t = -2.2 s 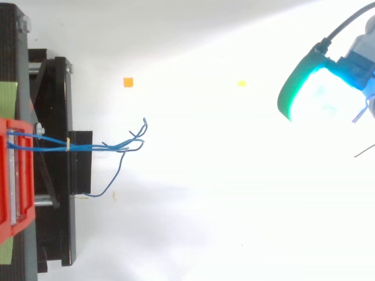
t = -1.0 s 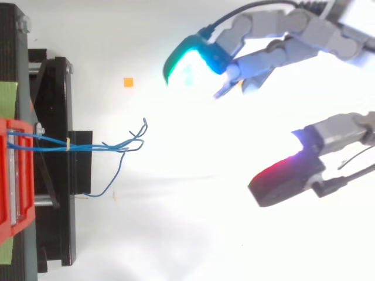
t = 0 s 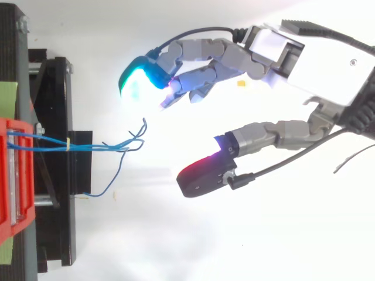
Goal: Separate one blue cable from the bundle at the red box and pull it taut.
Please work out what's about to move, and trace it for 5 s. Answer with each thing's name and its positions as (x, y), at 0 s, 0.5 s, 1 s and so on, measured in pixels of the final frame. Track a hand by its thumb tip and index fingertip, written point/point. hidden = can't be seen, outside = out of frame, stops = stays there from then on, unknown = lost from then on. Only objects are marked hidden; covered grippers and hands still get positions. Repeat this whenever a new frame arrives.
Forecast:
blue cable: (88, 148) (88, 148) (88, 148) (88, 148) (89, 149) (88, 148) (88, 149) (89, 150) (90, 153) (94, 160) (96, 168)
tied bundle of blue cables: (89, 148) (89, 148) (89, 148) (89, 148) (90, 150) (89, 149) (89, 149) (90, 150) (91, 153) (93, 160) (95, 169)
robot hand with glowing fingertips: (173, 167)/(131, 111) (156, 163)/(121, 114) (122, 170)/(88, 129) (112, 186)/(71, 153) (112, 203)/(73, 175) (113, 191)/(76, 167) (111, 187)/(75, 167) (105, 190)/(71, 173) (103, 185)/(72, 174) (101, 186)/(69, 180) (101, 189)/(68, 187)

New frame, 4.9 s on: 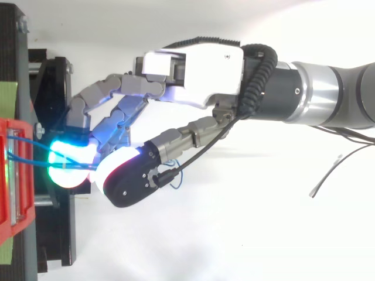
blue cable: (97, 166) (94, 178) (95, 182) (97, 177) (98, 163) (95, 158) (94, 162) (94, 166) (94, 169) (95, 172) (95, 175)
tied bundle of blue cables: (95, 166) (93, 180) (94, 185) (95, 178) (97, 163) (95, 160) (93, 165) (92, 170) (92, 177) (92, 184) (92, 189)
robot hand with glowing fingertips: (100, 186)/(66, 184) (104, 200)/(74, 198) (112, 213)/(83, 203) (115, 206)/(91, 198) (108, 176)/(96, 185) (107, 175)/(96, 179) (106, 180)/(96, 181) (106, 185)/(96, 182) (109, 195)/(97, 185) (117, 207)/(101, 189) (120, 210)/(103, 191)

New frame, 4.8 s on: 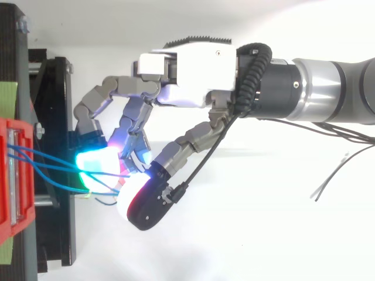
blue cable: (95, 173) (94, 178) (94, 182) (94, 181) (94, 180) (95, 183) (106, 189) (113, 194) (116, 196) (118, 198) (122, 199)
tied bundle of blue cables: (92, 186) (91, 193) (90, 200) (89, 201) (88, 200) (89, 204) (94, 219) (96, 225) (94, 217) (91, 210) (89, 199)
robot hand with glowing fingertips: (122, 212)/(104, 190) (118, 208)/(103, 192) (114, 204)/(103, 194) (106, 190)/(98, 196) (103, 191)/(99, 195) (104, 196)/(101, 198) (114, 202)/(110, 203) (124, 206)/(120, 207) (133, 206)/(129, 209) (142, 206)/(138, 212) (153, 206)/(149, 212)

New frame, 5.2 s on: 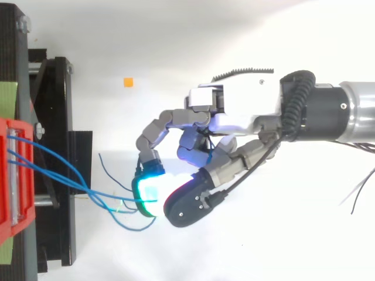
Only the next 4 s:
blue cable: (124, 199) (144, 183) (143, 195) stops
tied bundle of blue cables: (91, 194) (113, 177) (108, 185) stops
robot hand with glowing fingertips: (161, 206)/(156, 212) (201, 195)/(195, 200) (200, 210)/(193, 209) stops

